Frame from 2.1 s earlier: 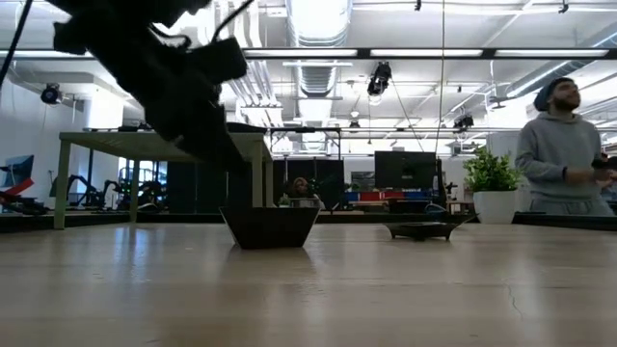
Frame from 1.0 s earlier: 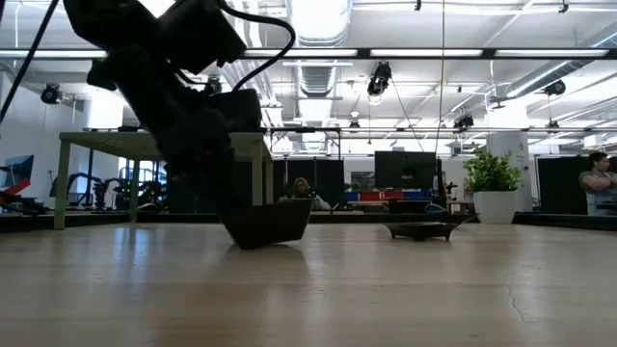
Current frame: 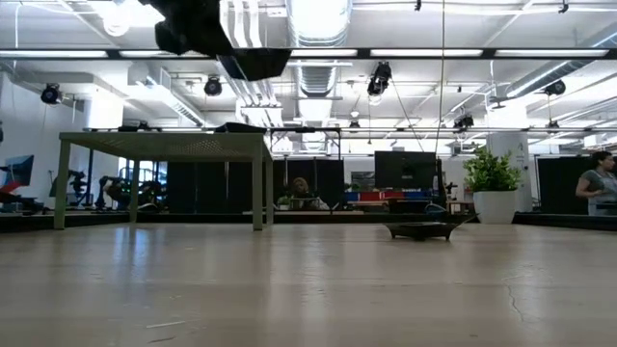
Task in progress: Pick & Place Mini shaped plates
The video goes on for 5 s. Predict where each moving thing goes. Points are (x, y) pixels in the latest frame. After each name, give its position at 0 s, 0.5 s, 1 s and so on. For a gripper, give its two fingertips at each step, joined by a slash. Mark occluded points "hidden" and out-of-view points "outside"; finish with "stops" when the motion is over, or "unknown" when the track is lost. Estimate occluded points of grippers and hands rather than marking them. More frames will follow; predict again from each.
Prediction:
black square bowl: (255, 63) (244, 90) (242, 118) (241, 124) (239, 130) stops
robot's left gripper: (234, 63)/(234, 63) (224, 83)/(224, 83) (221, 109)/(221, 109) (223, 108)/(226, 106) (229, 64)/(231, 63) (209, 27)/(207, 25) (192, 0)/outside outside stops
robot's right gripper: outside outside outside outside outside (404, 96)/(402, 97) (447, 168)/(450, 168) (439, 212)/(443, 212) (434, 222)/(439, 222) (431, 232)/(435, 232) (429, 231)/(434, 232)

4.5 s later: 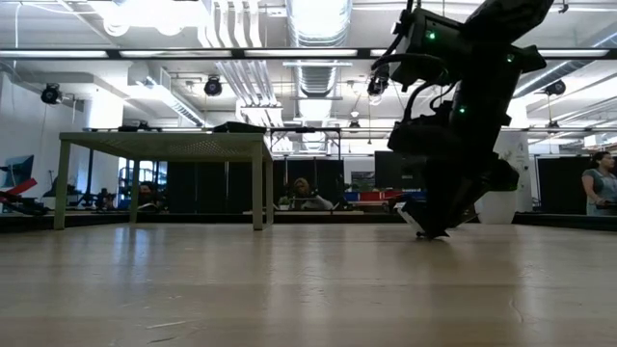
black footed mini plate: (423, 219) (415, 224) (407, 228) (404, 230) (399, 231) (392, 232) (389, 232) (387, 233) stops
robot's left gripper: outside outside outside outside (191, 9)/(185, 4) stops
robot's right gripper: (431, 232)/(435, 232) (429, 231)/(434, 232) (428, 225)/(433, 226) (425, 220)/(431, 222) (427, 220)/(434, 222) (416, 234)/(422, 236) (403, 227)/(409, 229) (403, 228)/(409, 230) (396, 225)/(396, 225) (391, 222)/(396, 225) (390, 232)/(399, 236)

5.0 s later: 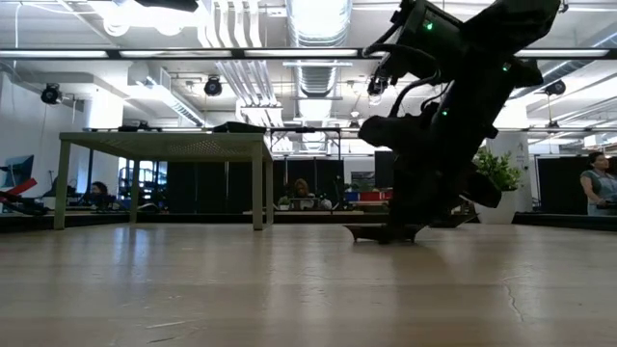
black footed mini plate: (384, 233) (346, 191) (307, 149) (269, 93) (267, 90) (266, 88) (264, 79) (263, 79) (260, 78) (242, 68) (189, 69)
robot's left gripper: (192, 7)/(186, 2) (193, 6)/(186, 0) (191, 11)/(184, 6) (199, 37)/(191, 34) (233, 41)/(233, 36) (249, 57)/(252, 54) (250, 71)/(254, 68) (252, 73)/(252, 73) (251, 72)/(251, 72) (234, 67)/(234, 67) (180, 62)/(180, 62)
robot's right gripper: (390, 232)/(399, 236) (387, 234)/(387, 234) (334, 176)/(334, 176) (284, 96)/(284, 96) (285, 91)/(285, 91) (283, 87)/(283, 87) (277, 76)/(277, 76) (277, 75)/(277, 75) (277, 74)/(279, 76) (274, 43)/(285, 56) outside/(294, 11)

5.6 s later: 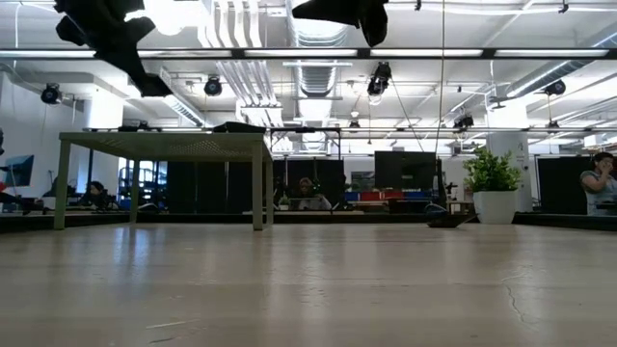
black footed mini plate: (152, 86) (154, 96) (157, 107) (161, 121) (159, 127) (160, 128) (159, 129) stops
robot's left gripper: (144, 76)/(144, 76) (139, 85)/(139, 85) (147, 100)/(147, 100) (155, 111)/(155, 111) (155, 119)/(155, 119) (155, 119)/(155, 119) (154, 119)/(156, 119) (154, 117)/(157, 118) (154, 101)/(156, 101) (149, 78)/(150, 78) (164, 46)/(164, 46)
robot's right gripper: outside/(293, 11) outside outside outside outside outside outside outside outside outside/(330, 2) (453, 35)/(453, 35)

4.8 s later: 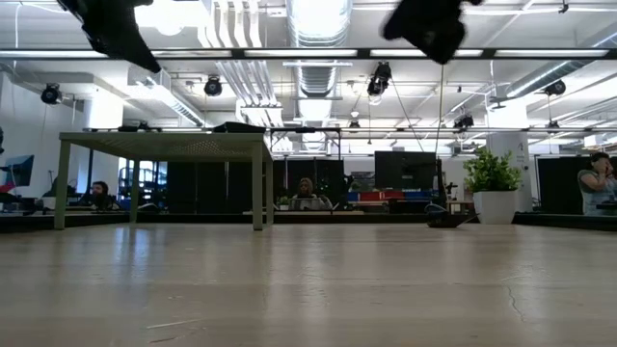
black teardrop dish: hidden hidden hidden hidden hidden hidden hidden (407, 84) (341, 55) (328, 49) (327, 49)
robot's left gripper: (156, 69)/(156, 69) (166, 17)/(166, 16) (164, 9)/(164, 9) outside outside outside outside outside outside (284, 29)/(288, 25) (302, 29)/(307, 25)
robot's right gripper: (384, 31)/(384, 32) (585, 38)/(585, 38) outside outside outside outside outside (404, 82)/(404, 82) (336, 51)/(336, 51) (331, 46)/(331, 46) (331, 46)/(331, 46)

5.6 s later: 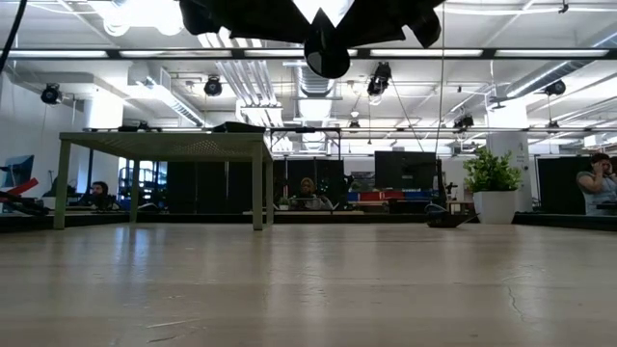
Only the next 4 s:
black teardrop dish: (327, 49) (325, 49) (323, 48) (322, 47) (305, 48) (264, 52) (224, 56) (175, 84) (175, 98)
robot's left gripper: (298, 36)/(304, 31) (303, 50)/(310, 46) (304, 56)/(311, 51) (309, 51)/(310, 51) (309, 52)/(309, 52) (307, 54)/(307, 54) (234, 58)/(234, 58) (163, 84)/(163, 84) (173, 99)/(173, 99)
robot's right gripper: (331, 46)/(331, 46) (329, 43)/(329, 43) (329, 43)/(329, 43) (329, 43)/(329, 43) (329, 43)/(329, 43) (324, 36)/(333, 41) outside stops

